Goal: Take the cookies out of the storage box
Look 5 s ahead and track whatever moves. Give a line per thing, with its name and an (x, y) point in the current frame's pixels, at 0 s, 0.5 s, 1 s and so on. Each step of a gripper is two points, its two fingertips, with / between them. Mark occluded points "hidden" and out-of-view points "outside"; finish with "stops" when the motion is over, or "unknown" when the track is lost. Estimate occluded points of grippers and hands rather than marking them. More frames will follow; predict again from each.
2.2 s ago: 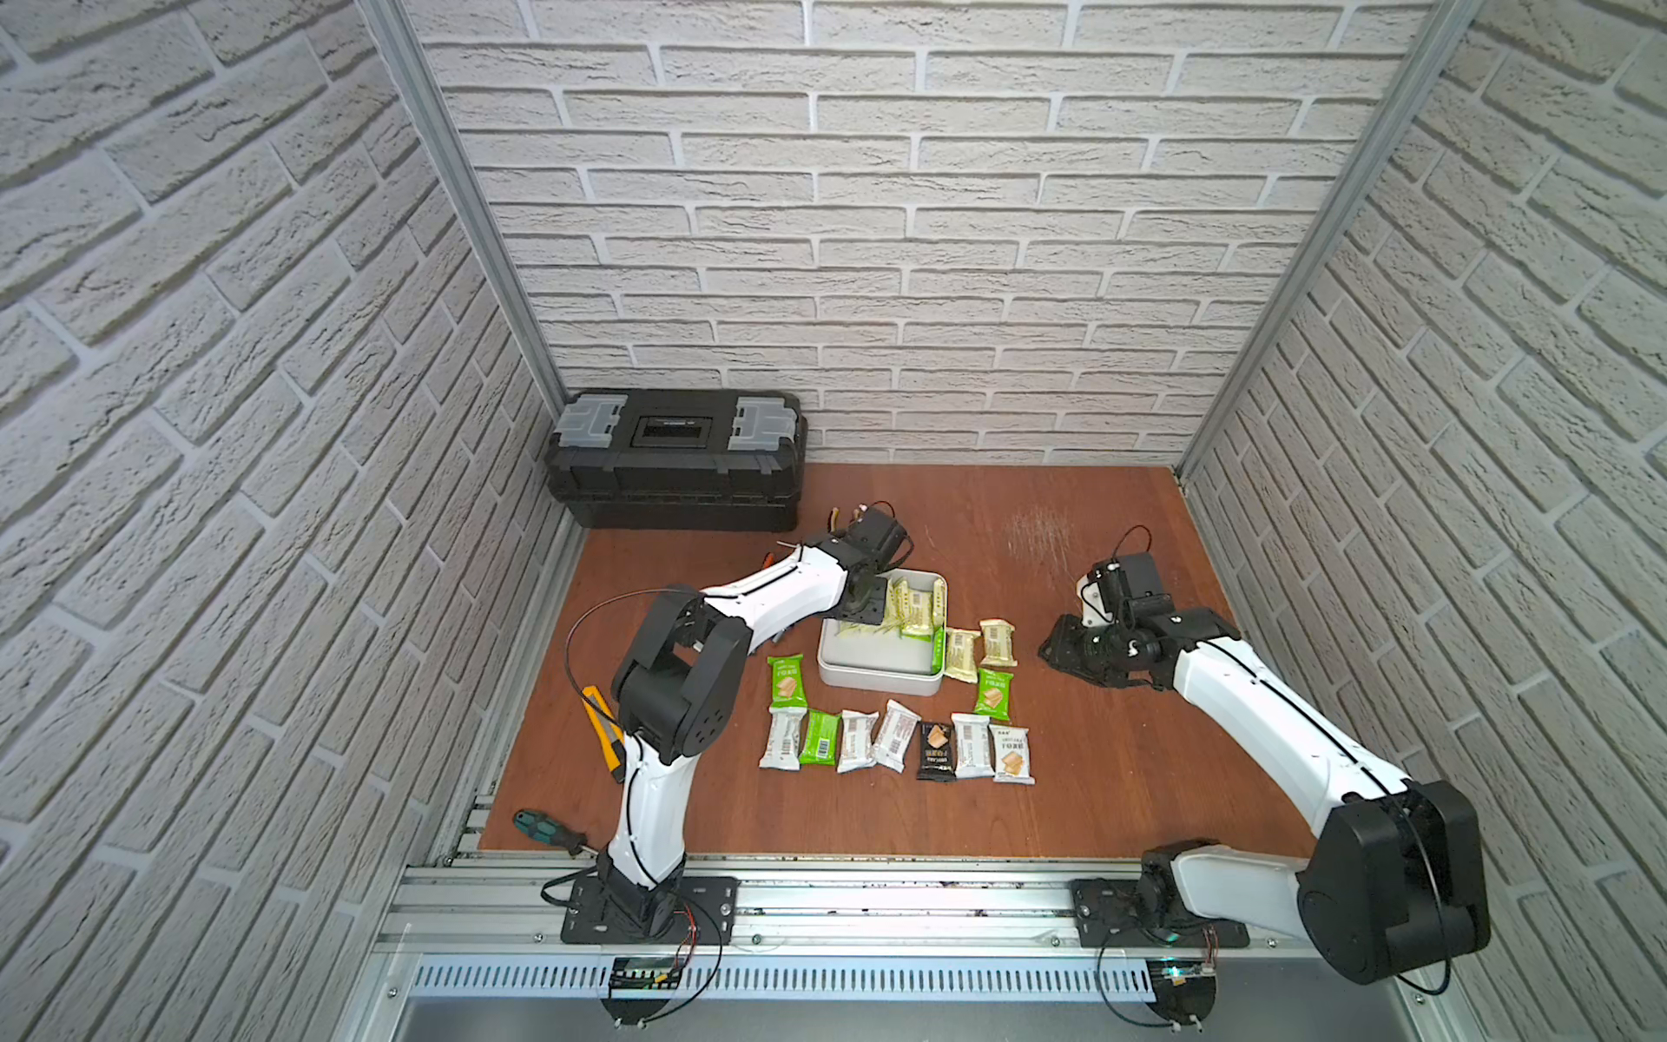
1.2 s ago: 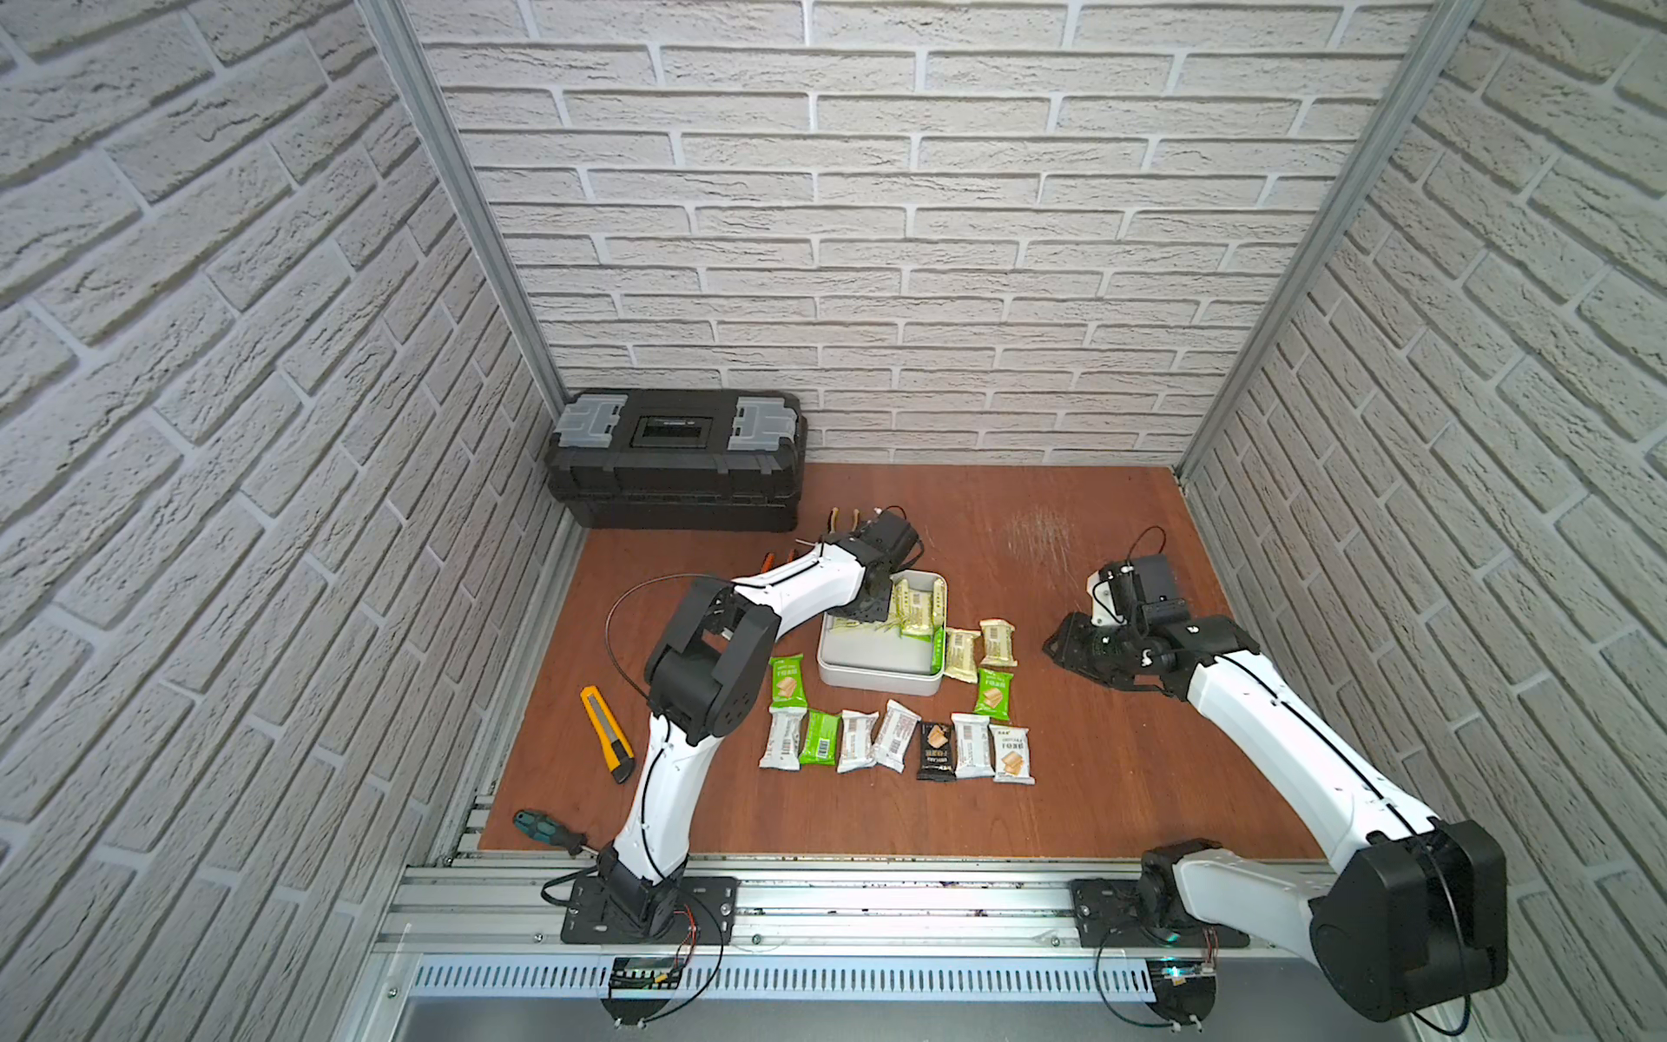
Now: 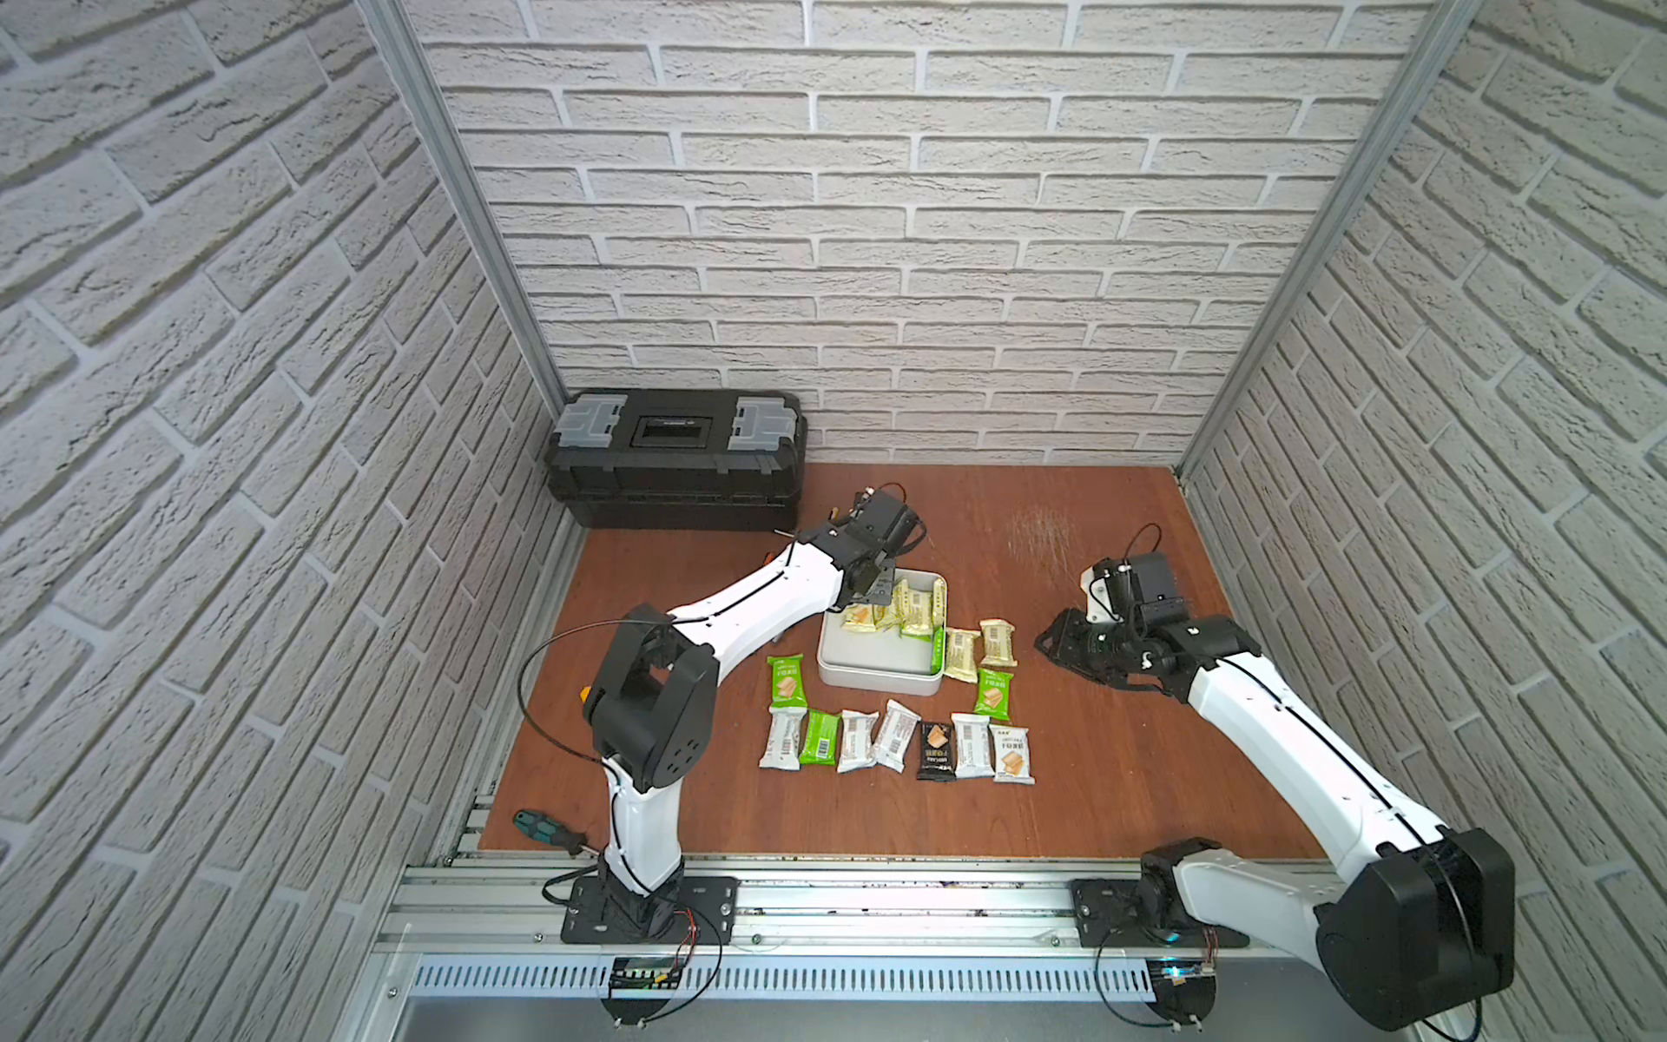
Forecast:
pale yellow cookie packet: (860, 602) hidden (740, 706) stops
robot's left gripper: (858, 582)/(860, 582) (787, 624)/(789, 624) (738, 679)/(740, 678) (744, 692)/(754, 691) (739, 655)/(762, 648) (747, 656)/(768, 645) (733, 656)/(754, 642) (728, 656)/(748, 641) stops
robot's right gripper: (1035, 644)/(1054, 653) (999, 640)/(1018, 648) (953, 648)/(972, 653) (925, 634)/(944, 638) (882, 613)/(903, 616) (847, 608)/(872, 610) (838, 597)/(871, 598) (839, 606)/(872, 606) stops

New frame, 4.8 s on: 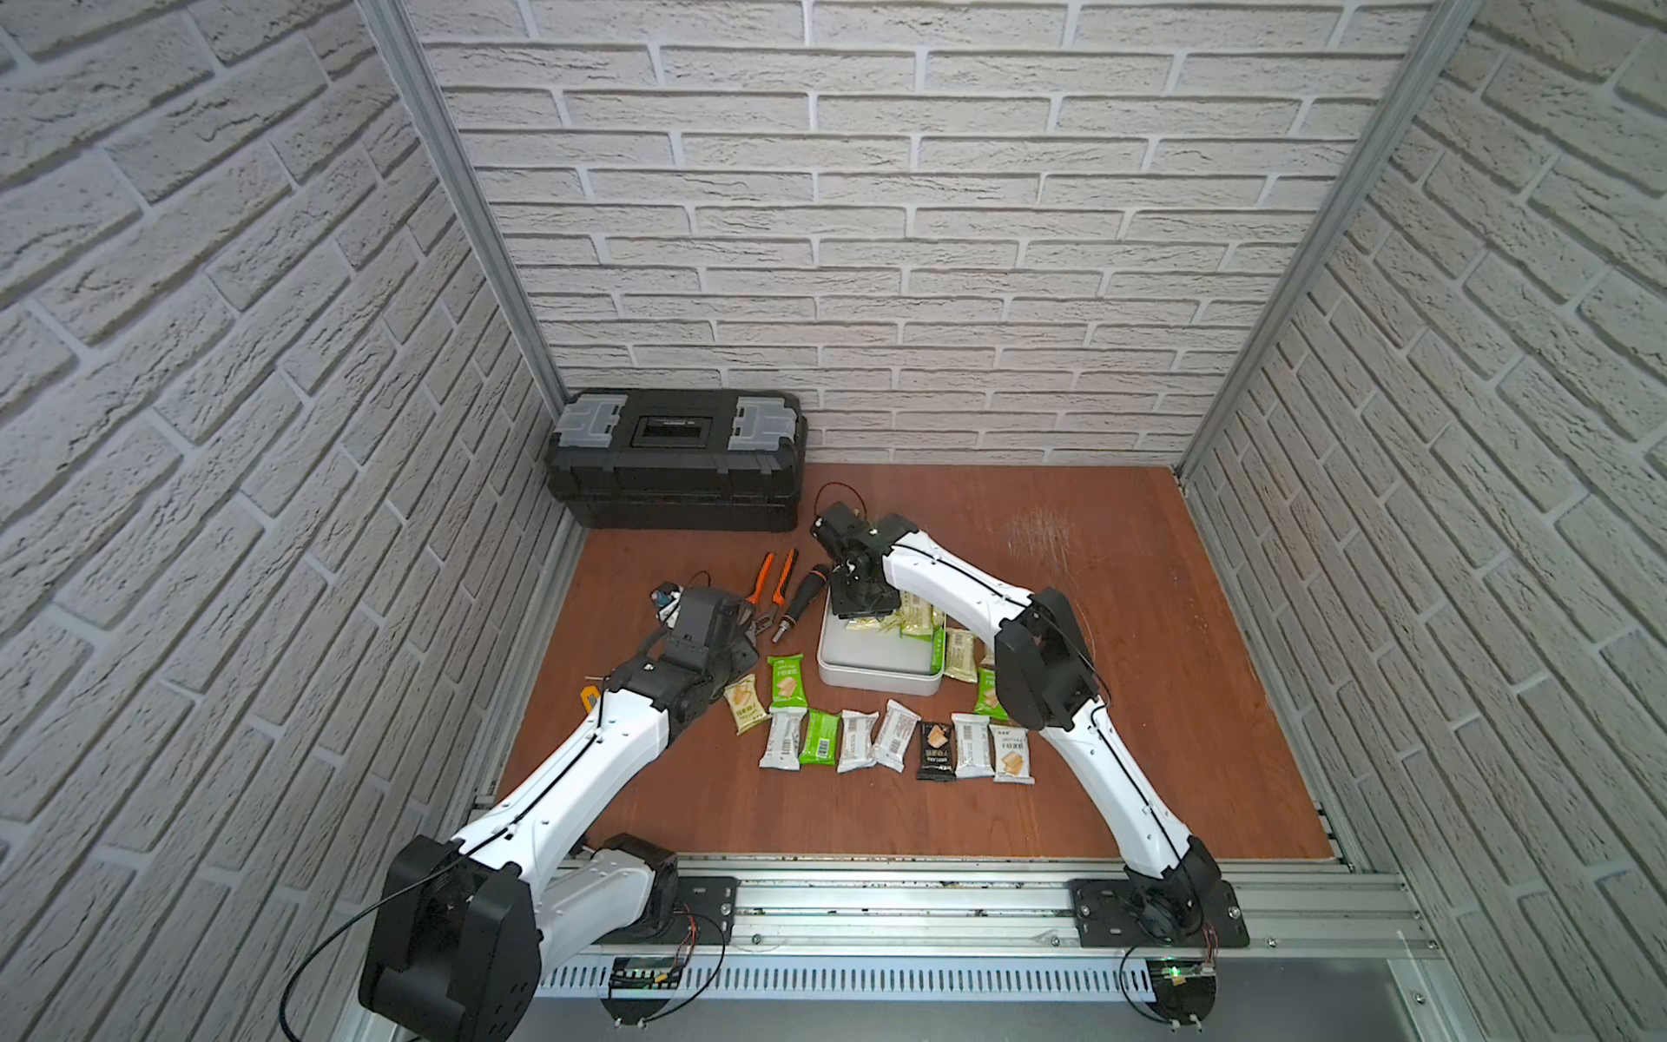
pale yellow cookie packet: (862, 617) (873, 617) (931, 635) (1006, 683) (1034, 715) (1032, 709) stops
robot's left gripper: (721, 657)/(740, 642) (721, 657)/(739, 643) (725, 650)/(744, 637) (786, 625)/(808, 619) (823, 623)/(848, 621) (837, 621)/(864, 621) (842, 619)/(876, 623) (855, 605)/(890, 610) (855, 614)/(881, 617) stops
robot's right gripper: (849, 611)/(869, 609) (853, 615)/(873, 613) (898, 609)/(920, 608) (1003, 667)/(1026, 670) (1022, 704)/(1044, 709) (1014, 697)/(1051, 706) (1036, 680)/(1074, 694) (1044, 695)/(1081, 710) stops

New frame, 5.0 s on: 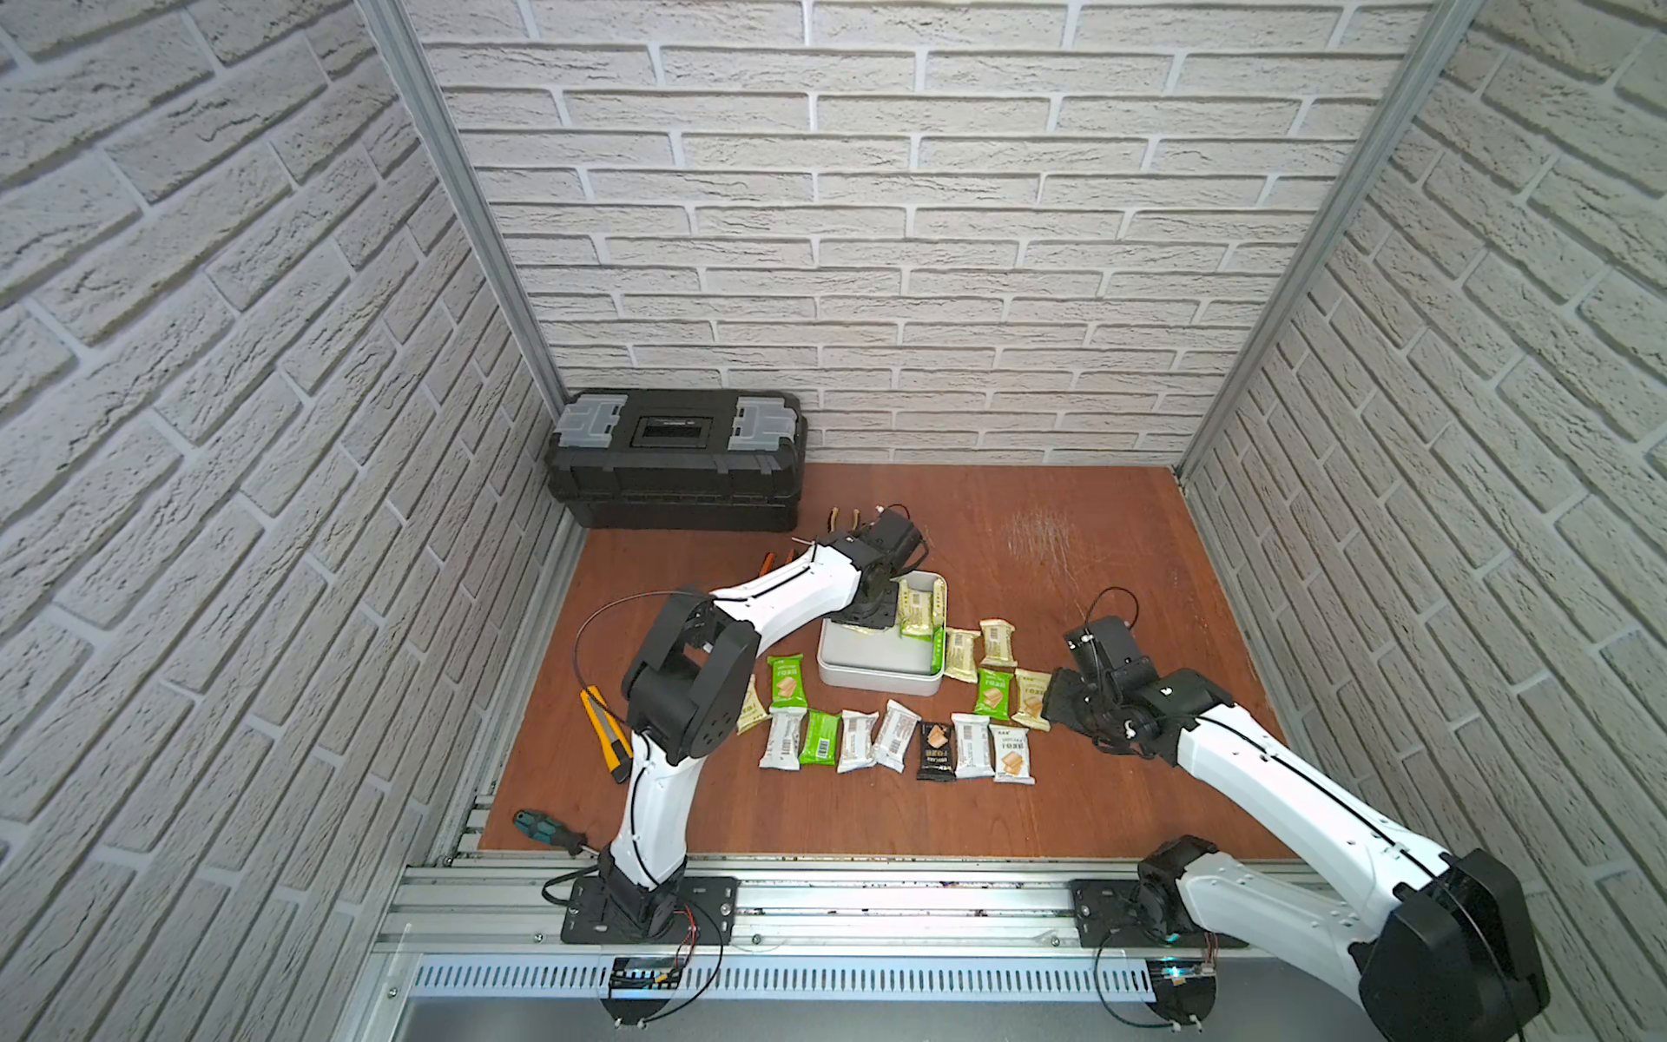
robot's left gripper: (853, 613)/(873, 615) (812, 625)/(834, 626) (695, 681)/(717, 673) (694, 676)/(714, 668) (696, 671)/(727, 660) (696, 627)/(734, 613) (759, 637)/(796, 626) stops
robot's right gripper: (1045, 699)/(1082, 714) (1037, 691)/(1072, 705) (1018, 677)/(1053, 688) (1015, 670)/(1050, 681) (1013, 653)/(1047, 664) (957, 624)/(989, 630) (889, 588)/(918, 591) (884, 600)/(909, 600) (886, 598)/(912, 597) (881, 601)/(901, 600) (882, 597)/(890, 597)

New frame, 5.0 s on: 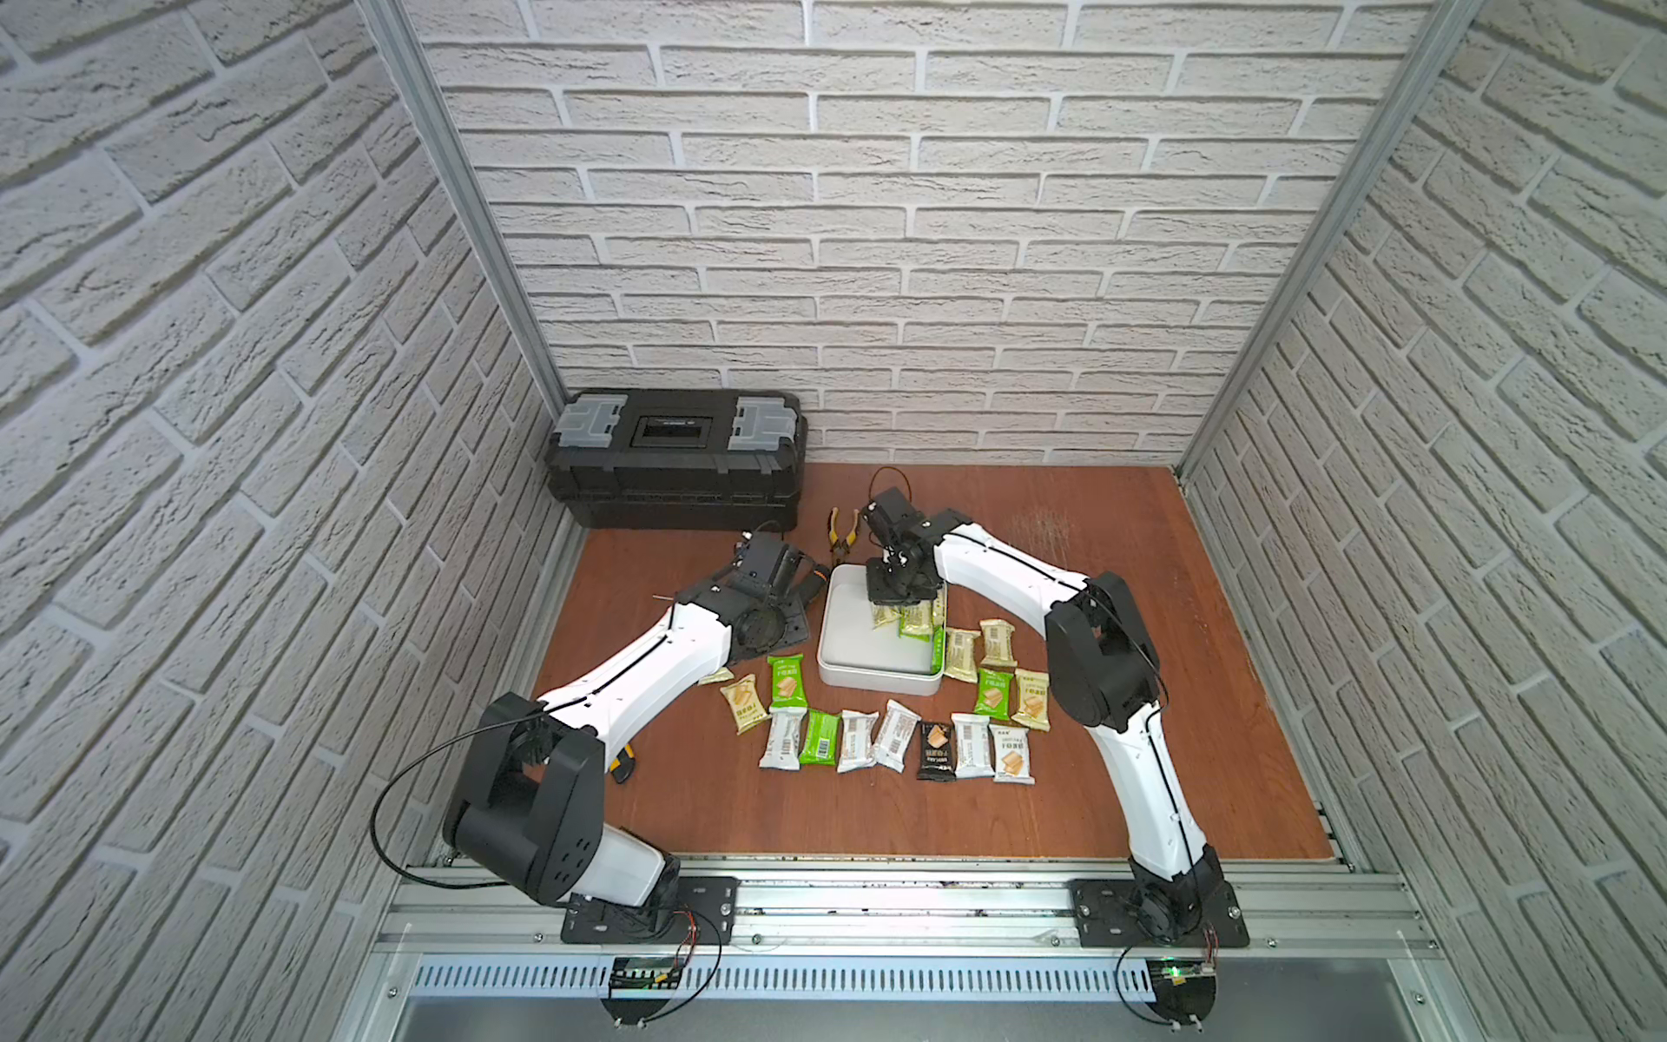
pale yellow cookie packet: (886, 610) (889, 608) (893, 590) (998, 594) (1042, 628) (1034, 634) stops
pale yellow cookie packet: (914, 612) (914, 612) (914, 612) (914, 612) (914, 612) (914, 612) (914, 612) (914, 612) (914, 612) (900, 619) (878, 628)
robot's left gripper: (768, 635)/(799, 625) (768, 635)/(798, 625) (770, 634)/(800, 624) (802, 618)/(833, 612) (841, 622)/(872, 620) (859, 618)/(890, 618) (869, 619)/(904, 618) (885, 609)/(924, 607) (895, 605)/(927, 604) (890, 605)/(895, 605) (882, 605)/(883, 605)
robot's right gripper: (882, 597)/(890, 597) (887, 596)/(890, 596) (900, 582)/(902, 582) (1005, 585)/(1006, 585) (1049, 623)/(1051, 624) (1037, 628)/(1038, 628) (1035, 627)/(1052, 633) (1050, 610)/(1070, 618) (1050, 631)/(1070, 640) (1045, 631)/(1063, 639) (1036, 630)/(1054, 638)

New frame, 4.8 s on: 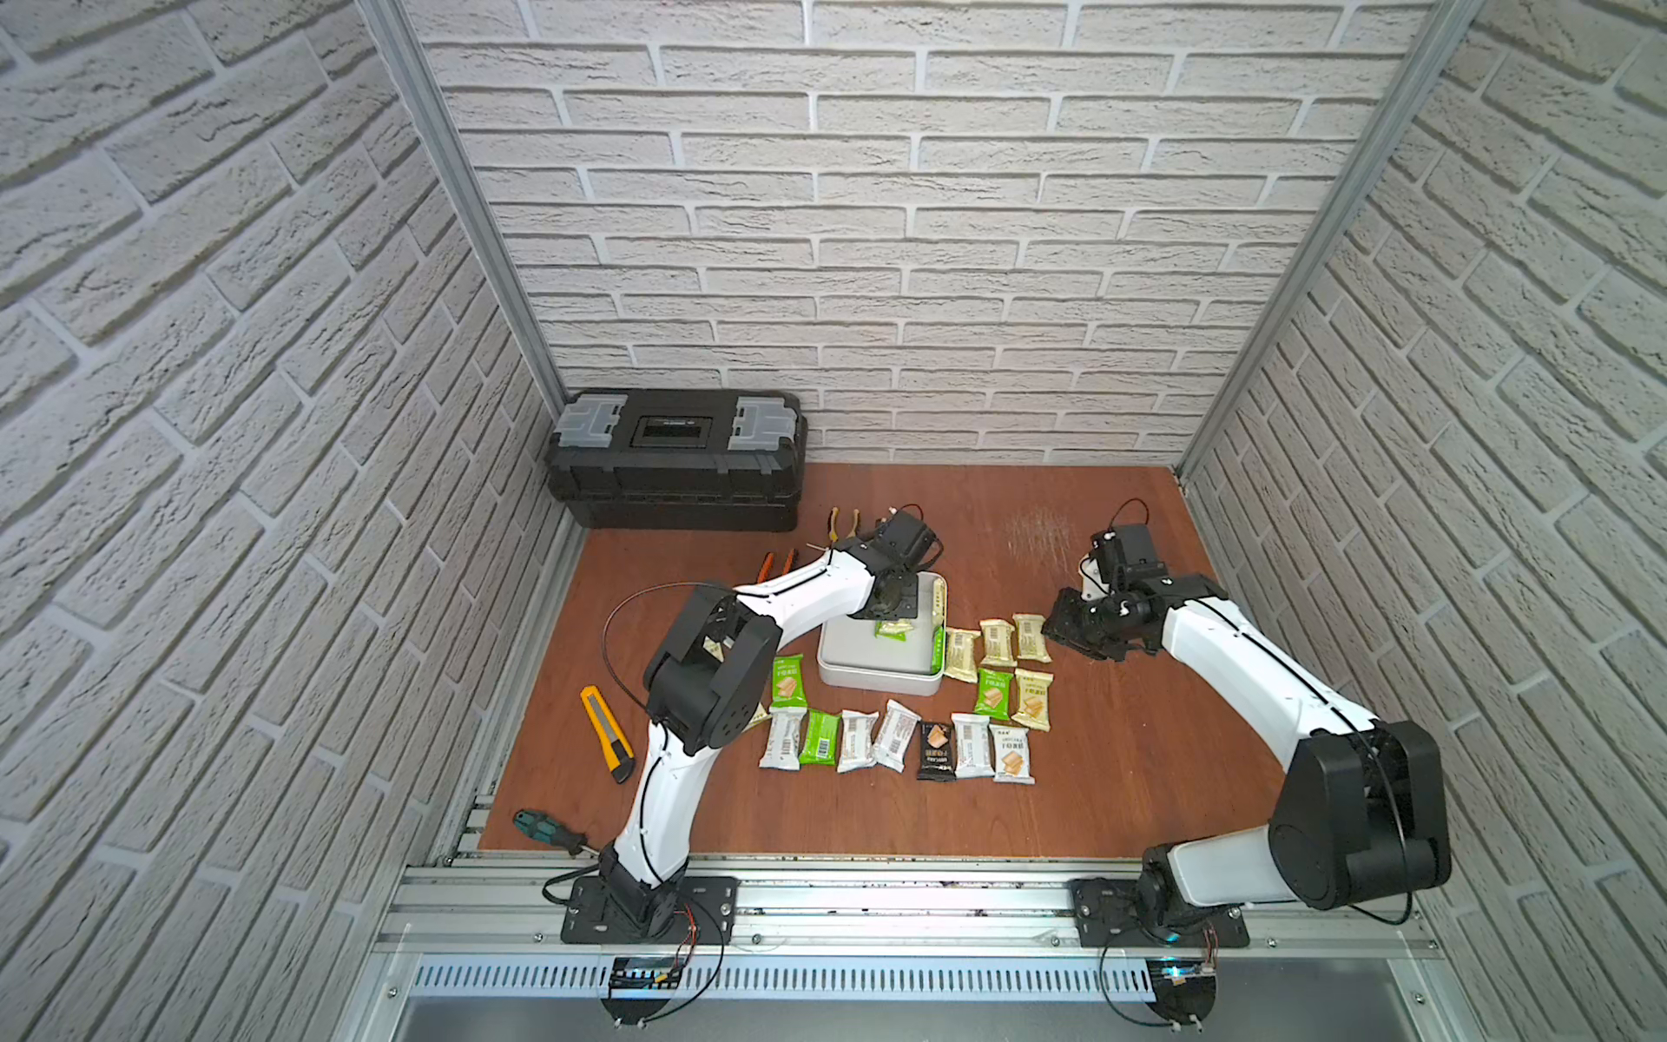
pale yellow cookie packet: (893, 623) (854, 636) (831, 643) hidden (718, 745) stops
robot's left gripper: (889, 605)/(890, 605) (870, 595)/(871, 595) (774, 640)/(776, 640) (696, 716)/(697, 714) (702, 745)/(713, 730) (680, 727)/(709, 691) (677, 716)/(702, 679) (674, 709)/(696, 672) (661, 708)/(684, 671) stops
robot's right gripper: (1042, 631)/(1060, 639) (1016, 632)/(1034, 639) (960, 622)/(977, 627) (941, 607)/(958, 612) (934, 611)/(950, 616) (889, 614)/(910, 617) (860, 624)/(896, 626) (863, 618)/(900, 621) stops

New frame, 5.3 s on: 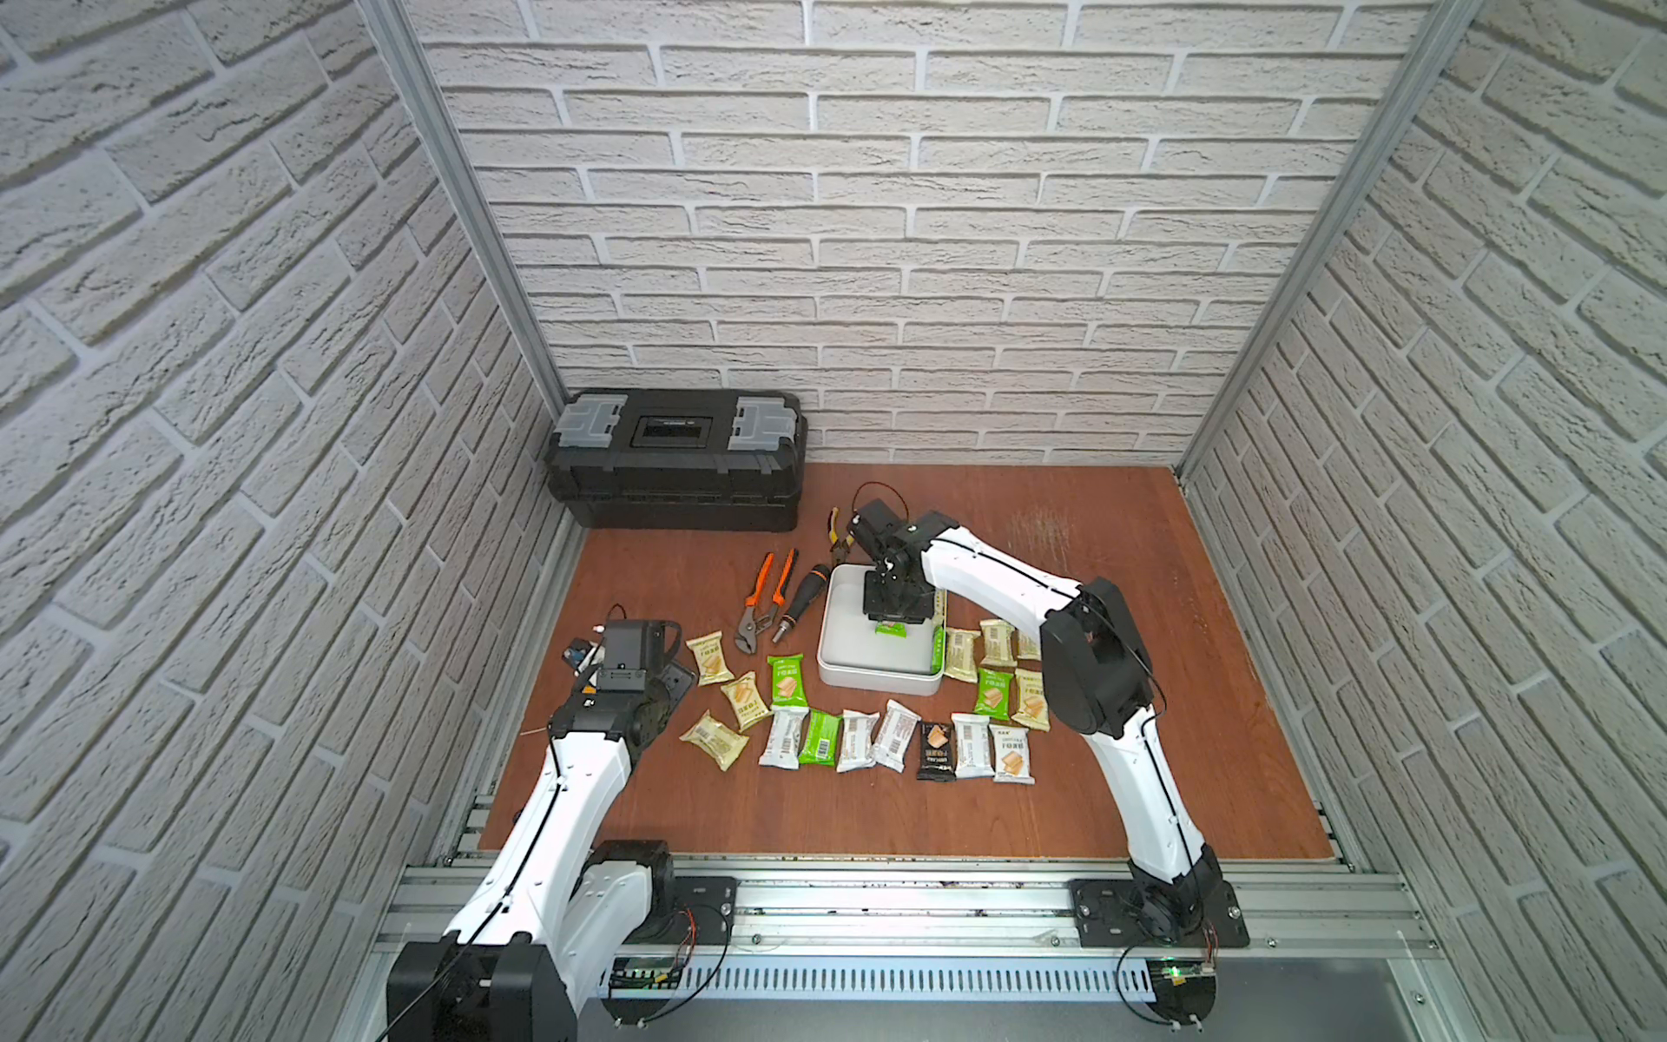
green cookie packet: (891, 623) (909, 604) (969, 598) stops
robot's left gripper: (649, 710)/(674, 673) (657, 695)/(684, 661) (682, 669)/(714, 642) (724, 642)/(757, 627) (806, 622)/(837, 621) (884, 632)/(908, 636) (910, 642)/(934, 644) (923, 643)/(947, 643) (924, 643)/(953, 644) (890, 645)/(907, 647) (901, 634)/(930, 638)
robot's right gripper: (880, 615)/(901, 617) (899, 591)/(920, 593) (979, 581)/(998, 585) (963, 590)/(982, 593) (961, 583)/(991, 588) (993, 606)/(1023, 614) (1013, 629)/(1043, 640) (1015, 629)/(1045, 641) stops

